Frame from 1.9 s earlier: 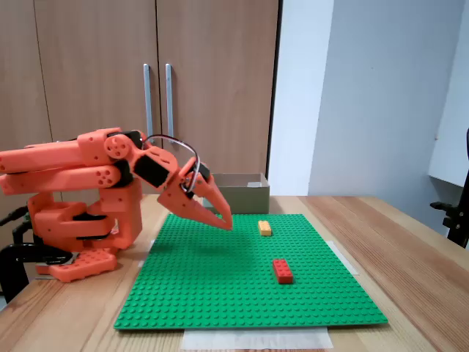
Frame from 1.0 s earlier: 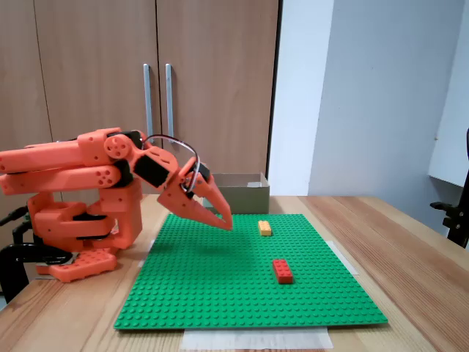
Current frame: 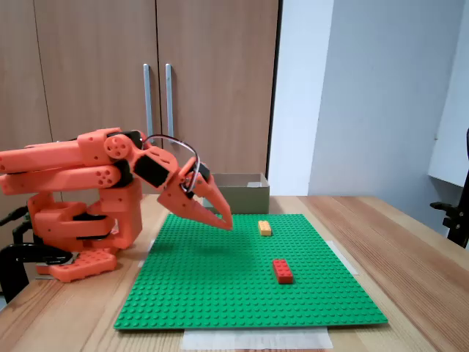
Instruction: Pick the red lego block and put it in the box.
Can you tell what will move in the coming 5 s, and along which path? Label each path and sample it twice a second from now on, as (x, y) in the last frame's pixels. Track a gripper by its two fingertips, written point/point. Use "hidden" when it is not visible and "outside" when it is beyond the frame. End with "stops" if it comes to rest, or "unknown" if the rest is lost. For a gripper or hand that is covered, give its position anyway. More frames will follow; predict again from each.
gripper: (228, 238)/(228, 238) (228, 238)/(228, 238) (228, 238)/(228, 238) (228, 238)/(228, 238) (228, 238)/(228, 238) (224, 238)/(224, 238) (218, 222)/(218, 222) (222, 208)/(222, 208) (234, 210)/(238, 208) (249, 221)/(251, 221) (259, 244)/(270, 242)

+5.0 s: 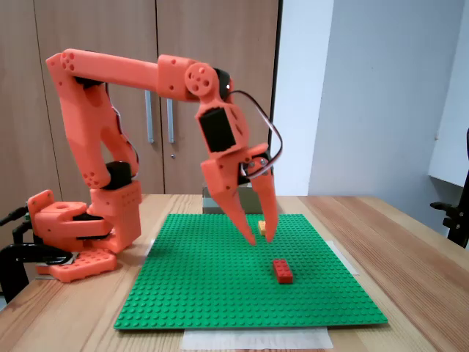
gripper: (259, 244)/(270, 242) (263, 258)/(287, 255) (267, 260)/(293, 257) (268, 267)/(294, 264) (268, 266)/(294, 264) (271, 265)/(298, 263) (271, 271)/(298, 270) (271, 275)/(298, 274) (271, 276)/(299, 275) (274, 277)/(296, 276) (274, 277)/(290, 276)

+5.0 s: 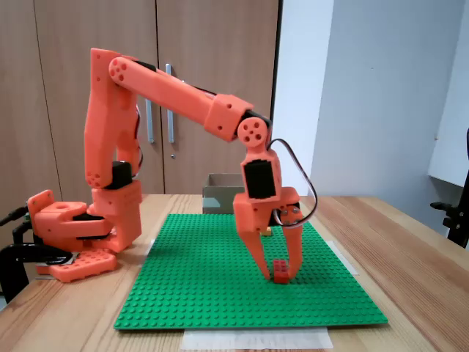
red lego block: (281, 271) (277, 271) (277, 274) (280, 254) (270, 227) (261, 203) (253, 183) (245, 164) (240, 169) (235, 175) (232, 178)
gripper: (274, 277)/(290, 276) (274, 278)/(285, 278) (275, 279)/(285, 279) (278, 261)/(288, 259) (270, 236)/(279, 233) (262, 210)/(271, 207) (257, 189)/(264, 185) (246, 167)/(252, 164) (240, 157)/(245, 154) (233, 166)/(237, 163) (236, 190)/(240, 187)

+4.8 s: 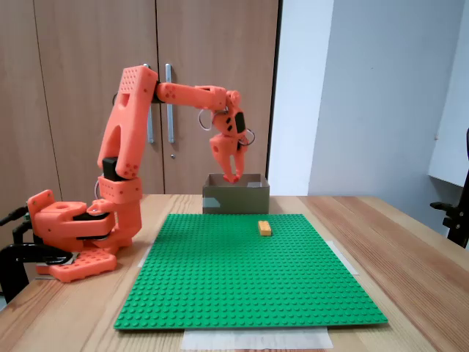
gripper: (235, 182)/(239, 179) (246, 198)/(250, 196) (244, 203)/(248, 201) (238, 195)/(251, 188) (250, 154)/(258, 145) (258, 162)/(258, 161) (232, 204)/(232, 204) (233, 233)/(233, 233) (228, 239)/(228, 239) stops

